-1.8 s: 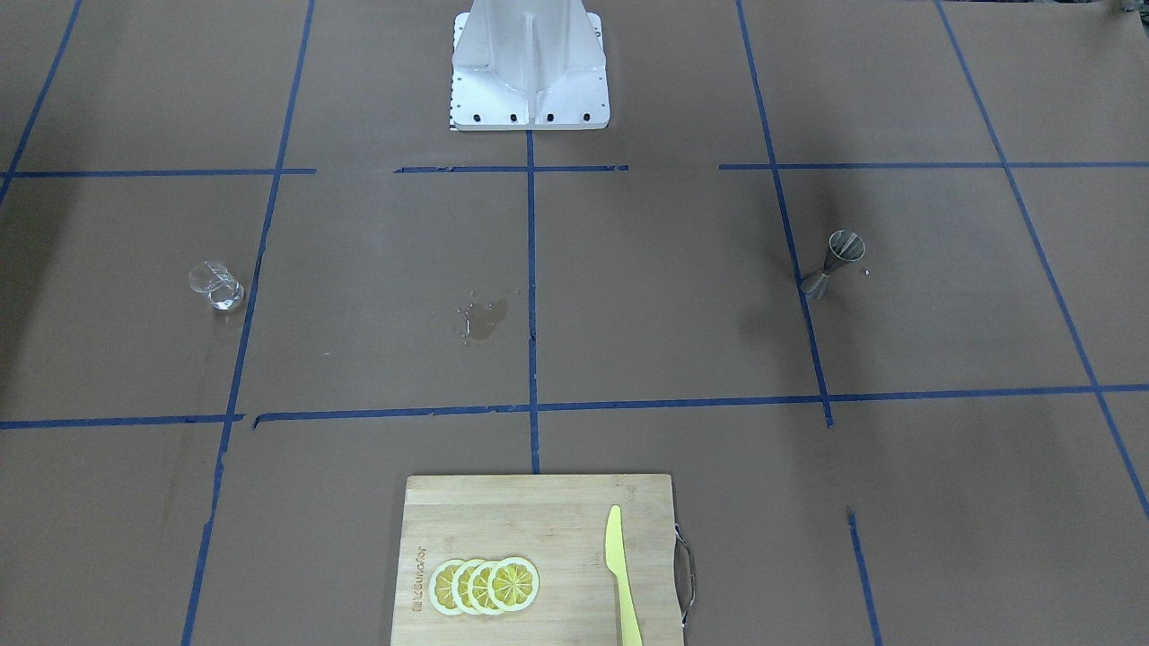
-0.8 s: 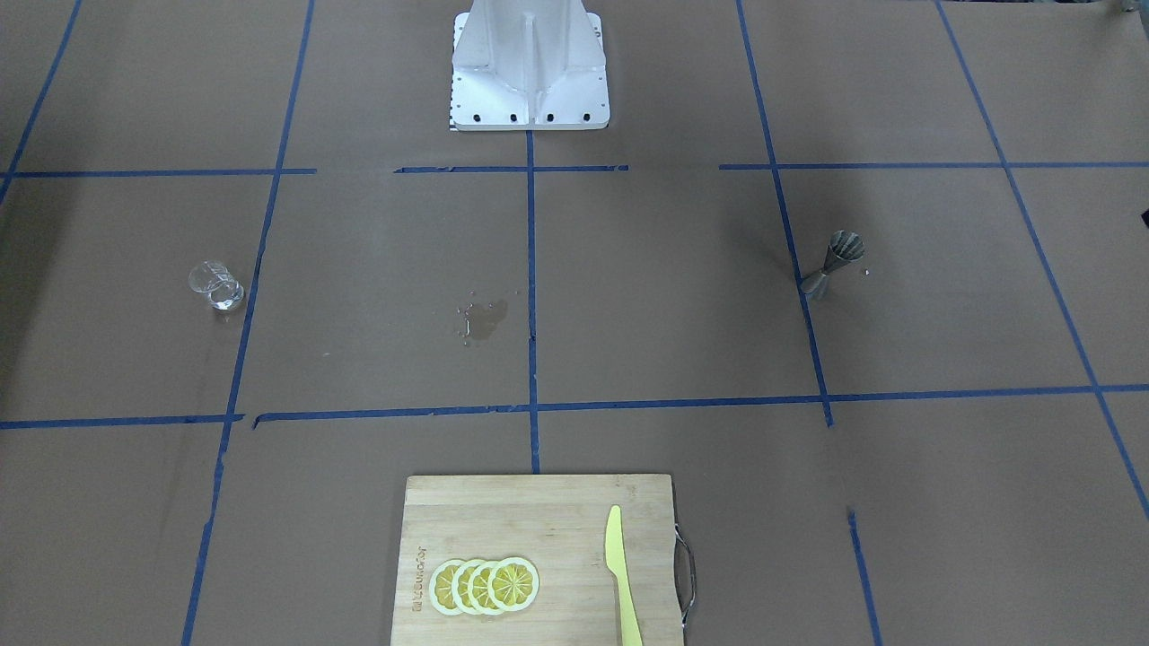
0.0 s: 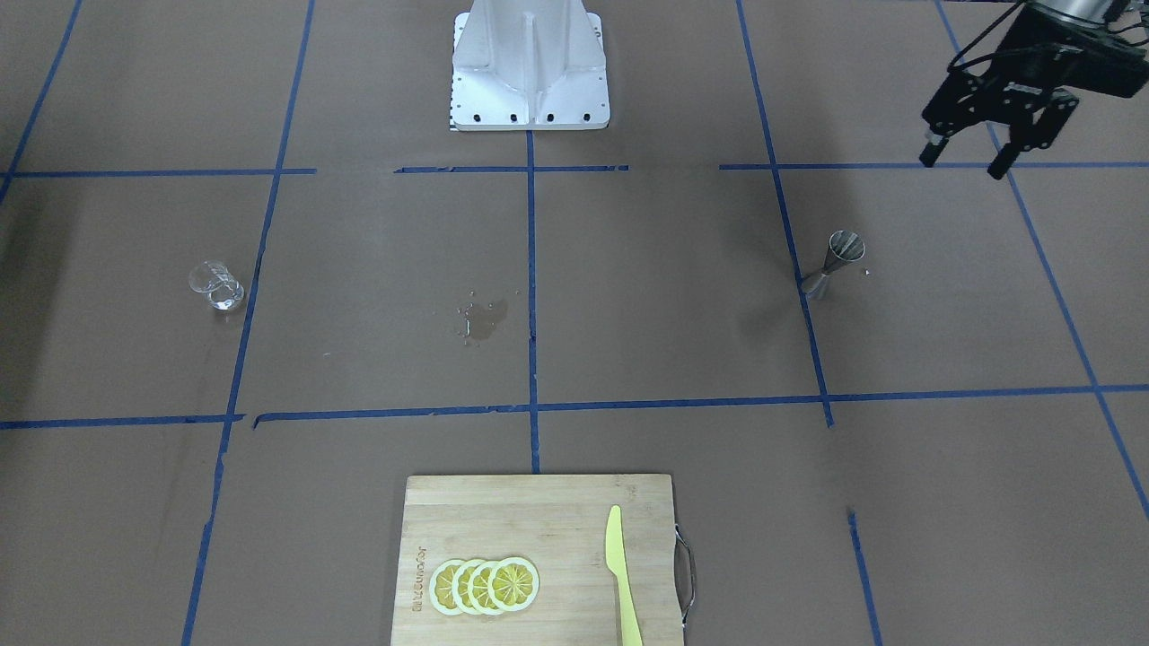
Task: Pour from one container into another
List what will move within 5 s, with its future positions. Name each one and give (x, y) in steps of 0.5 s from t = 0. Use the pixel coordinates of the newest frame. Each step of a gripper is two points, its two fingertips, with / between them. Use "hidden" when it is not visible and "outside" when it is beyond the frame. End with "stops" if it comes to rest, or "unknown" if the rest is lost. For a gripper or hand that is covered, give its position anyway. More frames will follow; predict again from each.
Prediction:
robot's left gripper: (991, 178)/(926, 166) (878, 178)/(820, 175) (853, 182)/(797, 191) (832, 216)/(779, 235) (866, 228)/(813, 247) (865, 244)/(813, 260) (859, 253)/(808, 267) (856, 259)/(807, 273) (860, 268)/(813, 281) (854, 275)/(810, 288) (845, 289)/(825, 294)

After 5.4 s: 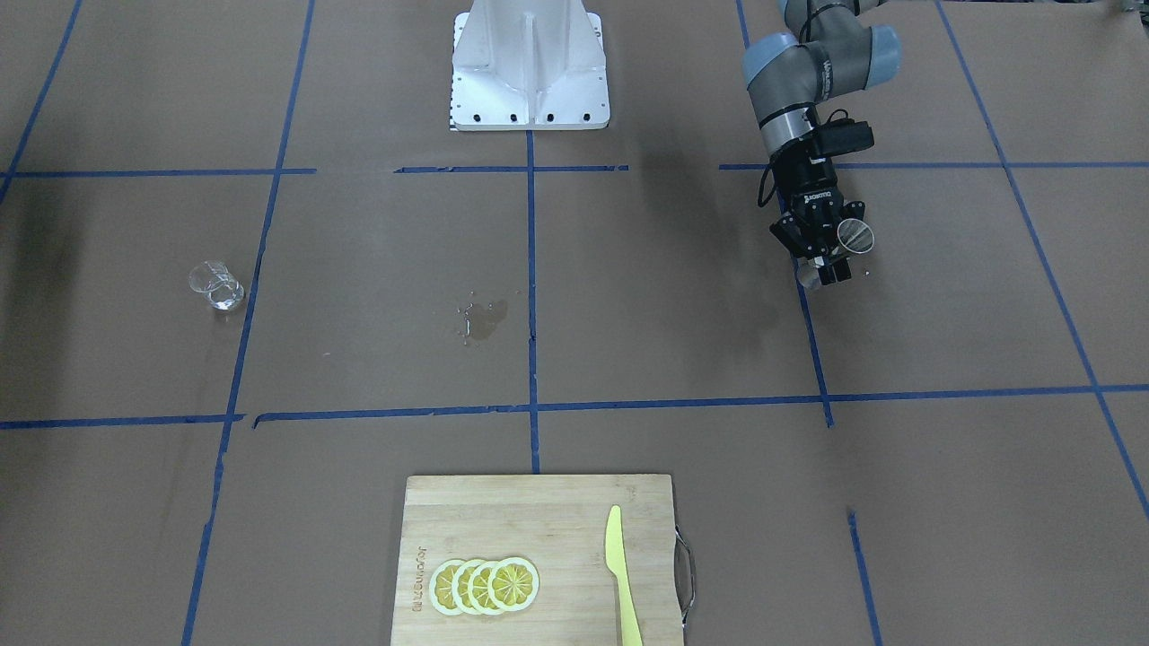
steel jigger: (837, 253) (815, 245) (793, 237) (760, 230) (715, 224) (670, 218) (644, 218) (639, 225) (638, 229) stops
robot's left gripper: (844, 283)/(832, 286) (817, 267)/(803, 267) (802, 273)/(786, 272) (737, 272)/(722, 268) (678, 262)/(662, 256) (646, 255)/(631, 247) (633, 259)/(618, 252) (630, 265)/(615, 257) (629, 268)/(614, 261) stops
robot's right gripper: outside outside (113, 218)/(32, 219) (165, 207)/(92, 214) (199, 216)/(126, 224) (212, 220)/(137, 228) (221, 235)/(149, 239) (224, 251)/(155, 255) (236, 259)/(167, 263) (251, 268)/(184, 272) (247, 277)/(181, 281)

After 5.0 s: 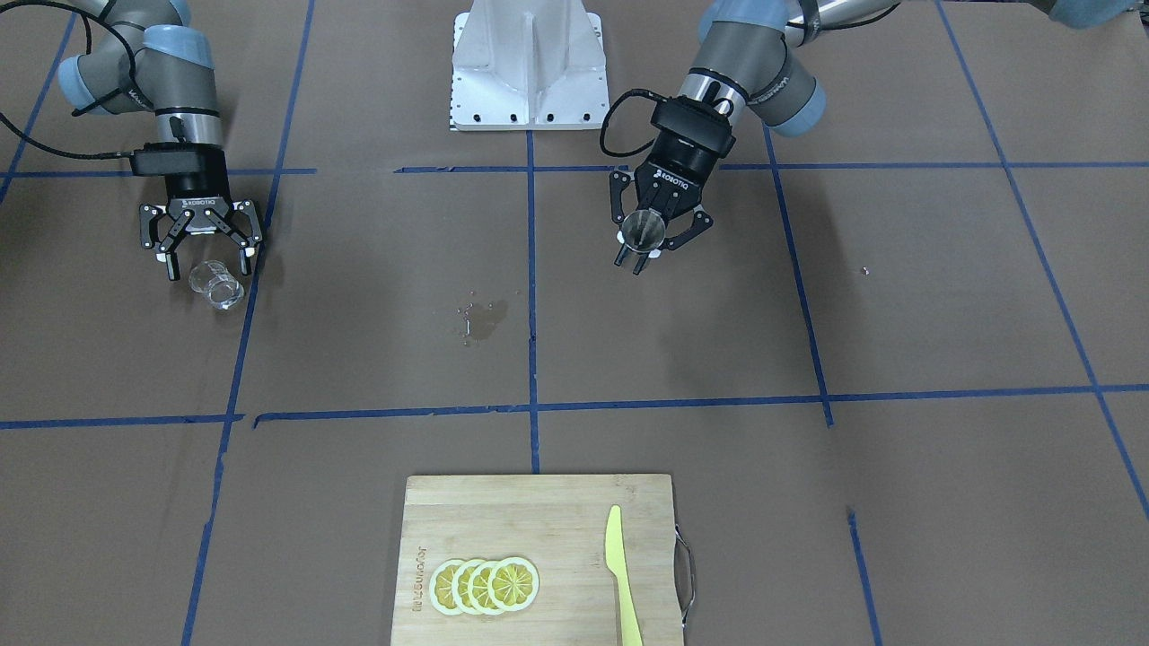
steel jigger: (639, 235) (640, 236) (640, 237) (641, 239) (640, 239) (640, 240) (627, 244) (597, 252) (558, 262) (537, 259) (517, 257)
clear glass measuring cup: (217, 287) (217, 287) (217, 287) (217, 287) (219, 287) (220, 287) (218, 287) (227, 286) (264, 284) (299, 271) (334, 257)
robot's left gripper: (631, 274)/(617, 267) (632, 275)/(618, 268) (633, 276)/(618, 269) (633, 276)/(618, 269) (633, 276)/(618, 269) (633, 278)/(619, 271) (627, 278)/(613, 270) (592, 288)/(579, 281) (555, 297)/(541, 290) (543, 305)/(530, 298) (520, 297)/(507, 290)
robot's right gripper: (247, 276)/(181, 280) (259, 283)/(193, 288) (250, 293)/(182, 296) (251, 296)/(184, 299) (254, 302)/(199, 306) (247, 309)/(211, 312) (242, 313)/(205, 320) (250, 315)/(209, 325) (294, 310)/(251, 322) (344, 279)/(300, 290) (369, 275)/(327, 286)

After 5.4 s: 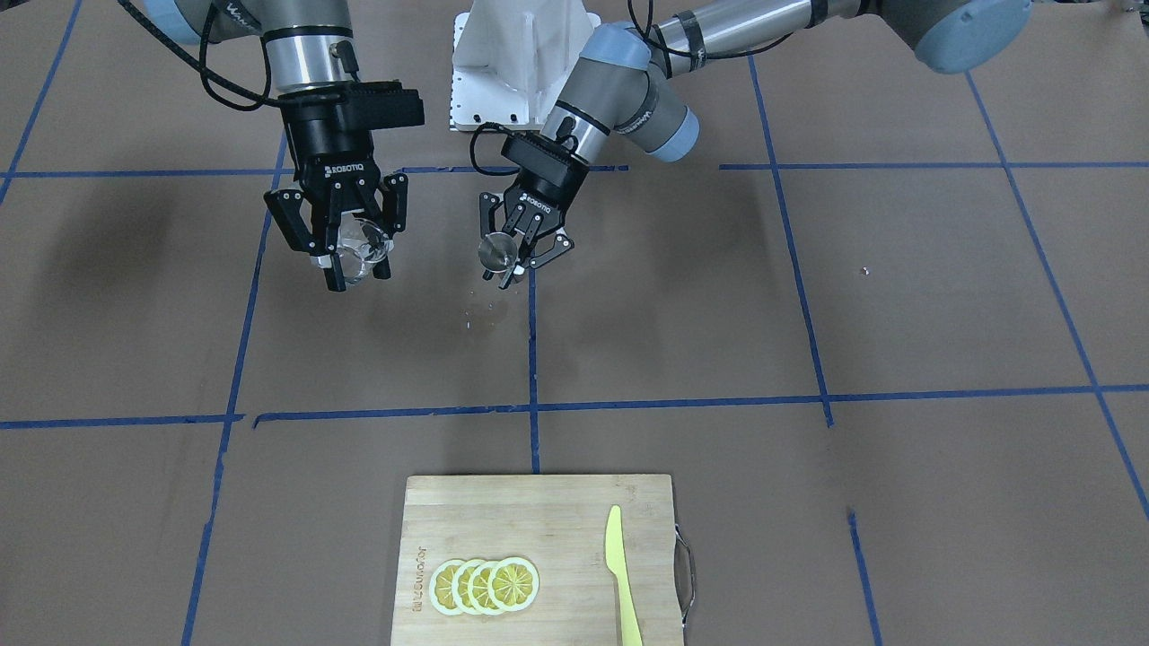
clear glass measuring cup: (361, 248) (384, 246) (406, 245) (425, 243) (429, 241) (433, 239) (434, 236) (436, 234) (436, 231) stops
robot's left gripper: (499, 287)/(486, 280) (483, 287)/(470, 279) stops
robot's right gripper: (377, 278)/(337, 288) (411, 273)/(376, 282) (428, 275)/(397, 283) (435, 274)/(409, 280) (435, 271)/(413, 276) (442, 267)/(422, 270) (441, 265)/(423, 268) (442, 263)/(426, 265) (442, 260)/(428, 260) (441, 257)/(430, 254) (440, 255)/(430, 250)

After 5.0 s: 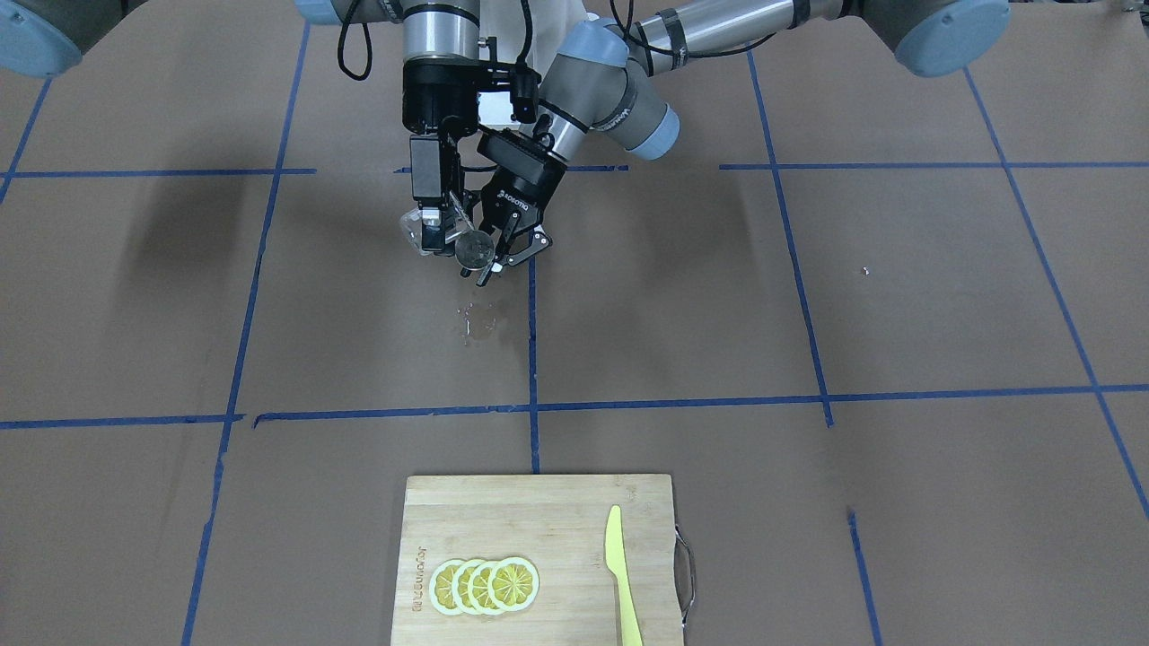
steel jigger: (479, 253) (479, 253) (479, 253) (480, 252) (481, 251) (482, 249) (483, 248) (572, 255) (668, 262) (764, 270) (815, 278)
clear glass measuring cup: (436, 224) (437, 222) (438, 219) (440, 217) (432, 219) (408, 229) (384, 238) (327, 251) (268, 264) (209, 277) (189, 288)
robot's left gripper: (476, 284)/(464, 277) (477, 285)/(465, 277) (477, 284)/(465, 276) (478, 283)/(466, 275) (478, 282)/(466, 275) (480, 282)/(467, 275) (480, 280)/(467, 272) (515, 279)/(502, 271) (615, 304)/(600, 299) (757, 310)/(742, 308) (854, 307)/(839, 308)
robot's right gripper: (440, 255)/(430, 250) (439, 253)/(429, 248) (443, 249)/(432, 244) (450, 246)/(434, 241) (451, 249)/(427, 245) (429, 259)/(395, 256) (404, 272)/(358, 271) (345, 305)/(297, 308) (292, 310)/(251, 311) (235, 312)/(197, 311) (193, 324)/(155, 323)

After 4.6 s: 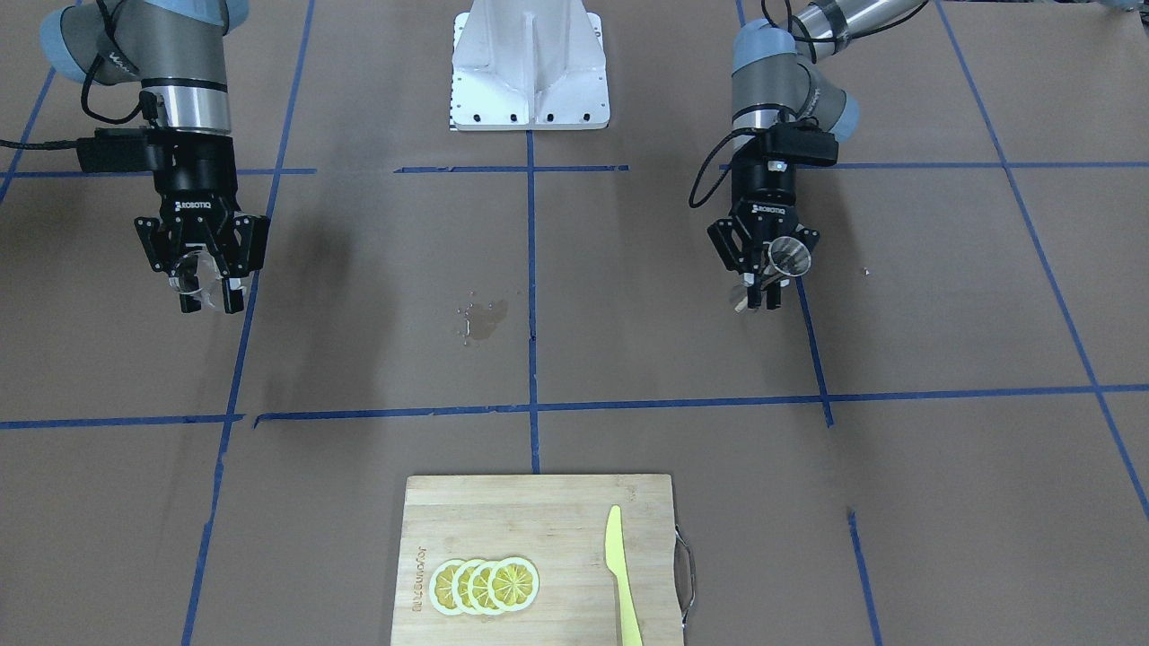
steel jigger: (774, 271) (820, 279) (866, 287) (883, 289) (874, 287) (868, 286) stops
clear glass measuring cup: (203, 278) (187, 289) (171, 300) (164, 306) (164, 307) (159, 306) (156, 304) (163, 300) (170, 296) (175, 295) (180, 296)
robot's left gripper: (770, 309)/(755, 308) (858, 309)/(843, 310) (887, 323)/(873, 325) (897, 323)/(883, 325) (880, 319)/(867, 320) (874, 317)/(861, 318) (873, 315)/(856, 317) (876, 312)/(846, 316) (885, 302)/(826, 308) (893, 279)/(833, 282) (870, 269)/(812, 267)
robot's right gripper: (229, 312)/(192, 311) (191, 326)/(153, 325) (187, 333)/(148, 334) (188, 336)/(149, 336) (189, 336)/(149, 337) (185, 336)/(145, 337) (179, 334)/(139, 335) (179, 330)/(139, 330) (194, 322)/(154, 323) stops

